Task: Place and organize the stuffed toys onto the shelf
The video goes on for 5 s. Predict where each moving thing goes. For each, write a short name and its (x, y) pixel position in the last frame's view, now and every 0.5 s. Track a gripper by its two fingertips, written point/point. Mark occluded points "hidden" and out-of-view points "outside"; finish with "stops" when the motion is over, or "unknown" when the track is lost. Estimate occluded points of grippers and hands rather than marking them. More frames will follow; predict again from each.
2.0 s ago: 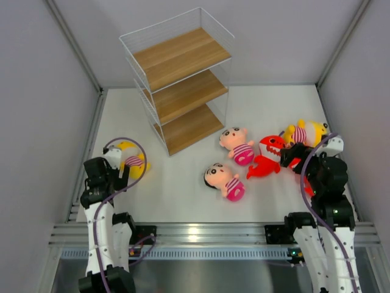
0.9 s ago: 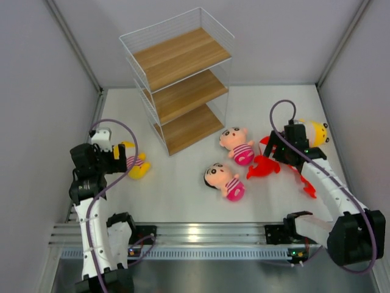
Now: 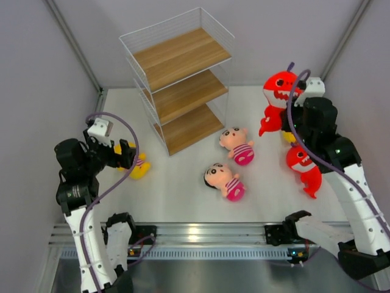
red shark plush: (280, 99) (213, 109) (206, 96) (200, 84) (200, 86) (200, 86) (202, 82) (203, 73) stops
robot's left gripper: (114, 142)/(137, 148) (123, 147)/(144, 156) (122, 149)/(143, 157) (120, 150)/(142, 158) (120, 151)/(142, 160) (120, 152)/(142, 161) (119, 153)/(141, 161) stops
robot's right gripper: (282, 113)/(282, 113) (223, 115)/(224, 114) (219, 101)/(220, 100) (211, 84)/(213, 83) (204, 88)/(223, 81) (203, 106)/(219, 105) (205, 107)/(206, 107) (202, 85)/(203, 85) (198, 88)/(207, 91) (215, 89)/(236, 92) (318, 160)/(332, 179)

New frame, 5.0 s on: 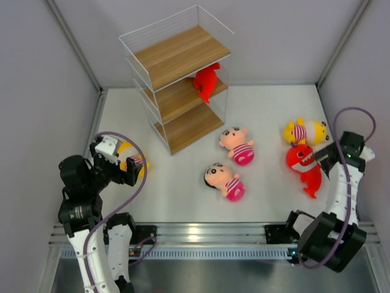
red shark plush: (304, 167) (302, 166) (295, 155) (290, 133) (269, 115) (213, 111) (192, 101) (185, 91) (179, 87) stops
robot's left gripper: (119, 154)/(142, 164) (121, 155)/(143, 165) (121, 155)/(143, 165) (121, 155)/(143, 165) (118, 155)/(141, 165) (95, 155)/(121, 157) (90, 163)/(115, 164) stops
robot's right gripper: (318, 160)/(332, 180) (311, 178)/(317, 197) (305, 174)/(305, 174) (304, 146)/(305, 147) (286, 132)/(287, 133) (232, 121)/(232, 121) (212, 114)/(212, 114) (191, 103)/(192, 103) (184, 100)/(184, 101) (180, 94)/(188, 103) (214, 115)/(230, 118)

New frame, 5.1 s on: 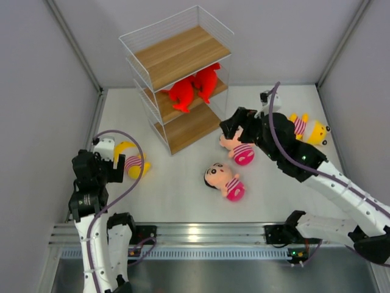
boy doll in pink stripes: (237, 145) (237, 145) (241, 129) (252, 47) (212, 7) (177, 19) (185, 12) stops
robot's left gripper: (92, 165)/(117, 167) (89, 168)/(114, 171) (89, 169)/(114, 173) (91, 169)/(116, 172) (91, 169)/(116, 173) (91, 170)/(116, 173) (93, 172)/(117, 175) stops
robot's right gripper: (222, 123)/(241, 124) (239, 147)/(255, 143) (244, 148)/(245, 147) (276, 50)/(277, 50) (210, 7)/(211, 6) (184, 28)/(184, 28) (193, 25)/(193, 25) (190, 24)/(197, 23) (188, 20)/(206, 15) (207, 39)/(233, 33) (233, 156)/(252, 150)

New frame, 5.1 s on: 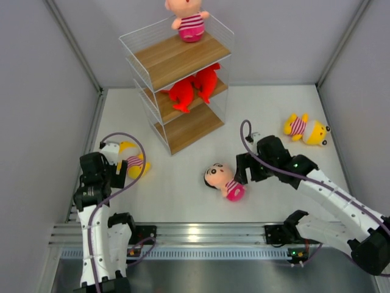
boy doll in pink stripes: (224, 181) (224, 182) (222, 167) (207, 75) (173, 10) (151, 24) (153, 24) (148, 24) (140, 29) (137, 33) (137, 31)
robot's right gripper: (235, 178)/(252, 173) (228, 183)/(240, 179) (234, 185)/(234, 184) (234, 87)/(235, 87) (167, 25)/(167, 24) (163, 30)/(164, 30) (163, 38)/(164, 38) (154, 39)/(171, 36) (156, 30)/(177, 25) (149, 39)/(169, 33) (147, 43)/(164, 37)

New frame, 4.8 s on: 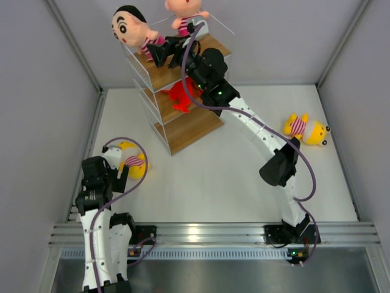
boy doll in pink stripes: (137, 32) (138, 29) (141, 28) (142, 28) (144, 31) (150, 30) (148, 28) (147, 28) (155, 30) stops
robot's left gripper: (96, 177)/(119, 181) (95, 178)/(119, 182) (95, 171)/(119, 176) (88, 79)/(116, 87) (115, 41)/(137, 48) (130, 32)/(143, 37) (138, 32)/(138, 32) (138, 33)/(138, 33) (147, 38)/(147, 38) (148, 40)/(148, 40) (130, 34)/(155, 42)
robot's right gripper: (147, 45)/(165, 39) (151, 44)/(160, 42) (155, 42)/(159, 42) (156, 42)/(158, 42) (156, 44)/(158, 44) (160, 43)/(162, 43) (159, 43)/(166, 42) (167, 35)/(182, 30) (151, 42)/(167, 34) (156, 39)/(157, 39) (161, 37)/(161, 37)

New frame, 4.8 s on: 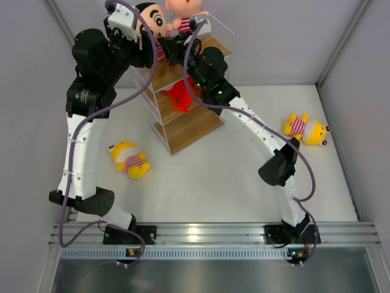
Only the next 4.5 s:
boy doll in pink stripes: (154, 28) (159, 27) (160, 26) (156, 27) (150, 28) (147, 29) stops
robot's left gripper: (135, 35)/(155, 42) (124, 32)/(150, 41) (127, 33)/(152, 42) (128, 36)/(153, 45) (128, 39)/(153, 48) (128, 41)/(153, 50) (117, 40)/(144, 50) (105, 48)/(133, 56) (93, 54)/(122, 61) (93, 55)/(122, 61)
robot's right gripper: (158, 39)/(159, 38) (164, 36)/(165, 36) (164, 36)/(164, 36) (160, 37)/(162, 37) (152, 38)/(153, 38) (151, 34)/(157, 34) (153, 38)/(162, 37) (166, 37)/(168, 36) (166, 51)/(167, 51) (161, 52)/(161, 52)

